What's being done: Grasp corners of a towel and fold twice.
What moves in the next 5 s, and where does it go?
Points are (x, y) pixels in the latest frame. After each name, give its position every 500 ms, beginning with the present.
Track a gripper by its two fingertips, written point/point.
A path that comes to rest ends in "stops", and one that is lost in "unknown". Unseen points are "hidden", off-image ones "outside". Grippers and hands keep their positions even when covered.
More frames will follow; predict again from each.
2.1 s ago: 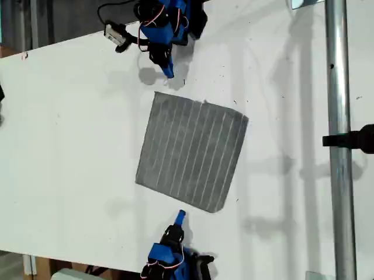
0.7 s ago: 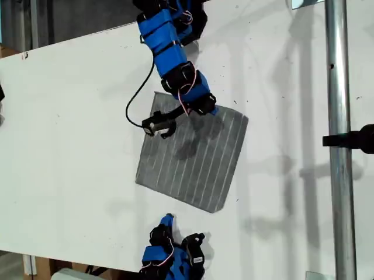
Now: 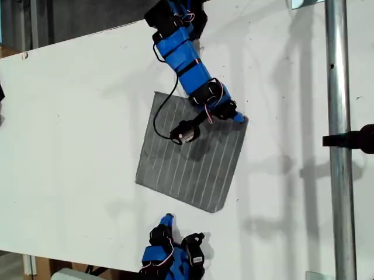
robot's left gripper: (171, 215)/(170, 214) (170, 215)/(170, 214) (170, 215)/(170, 214) (170, 215)/(170, 214) (170, 215)/(170, 214) (170, 215)/(170, 214) (170, 215)/(170, 214) (168, 214)/(168, 214) (170, 214)/(170, 213) (205, 210)/(207, 209) (210, 206)/(225, 199)
robot's right gripper: (228, 110)/(218, 100) (219, 119)/(219, 119) (200, 114)/(200, 114) (205, 114)/(205, 114) (221, 113)/(217, 109) (224, 109)/(212, 92) (230, 117)/(226, 112) (225, 116)/(225, 115) (225, 119)/(225, 118) stops

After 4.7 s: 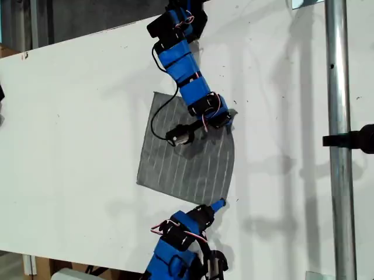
gray striped towel: (187, 149) (187, 149) (186, 147) (197, 150) (181, 151) (163, 146) (165, 145) (170, 145) (172, 145) stops
robot's left gripper: (207, 209)/(220, 202) (211, 203)/(223, 195) (209, 197)/(212, 195) (211, 203)/(211, 203) (174, 195)/(175, 194) (138, 185)/(138, 184) (154, 185)/(154, 185) (164, 197)/(167, 190) (154, 209)/(161, 197) (173, 209)/(178, 206) (173, 209)/(177, 206)
robot's right gripper: (225, 119)/(225, 119) (226, 120)/(225, 120) (226, 121)/(226, 121) (238, 127)/(238, 127) (200, 118)/(200, 118) (157, 106)/(157, 106) (172, 102)/(172, 102) (181, 99)/(178, 89) (175, 75)/(176, 59) (185, 88)/(189, 68) (177, 109)/(182, 92)

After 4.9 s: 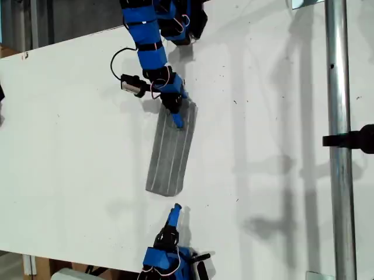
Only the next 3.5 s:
gray striped towel: (172, 145) (176, 124) (178, 118) (179, 130) (180, 136) stops
robot's left gripper: (174, 209)/(177, 206) (173, 209)/(177, 206) (173, 209)/(177, 206) (173, 209)/(177, 206) (173, 209)/(177, 206) (177, 206)/(180, 204) (186, 213)/(185, 208) (187, 214)/(190, 211)
robot's right gripper: (179, 107)/(184, 89) (171, 90)/(171, 89) (173, 88)/(173, 88) (169, 129)/(169, 129) (150, 136)/(150, 129) (163, 85)/(163, 85) (180, 73)/(181, 69) (182, 73)/(183, 68)

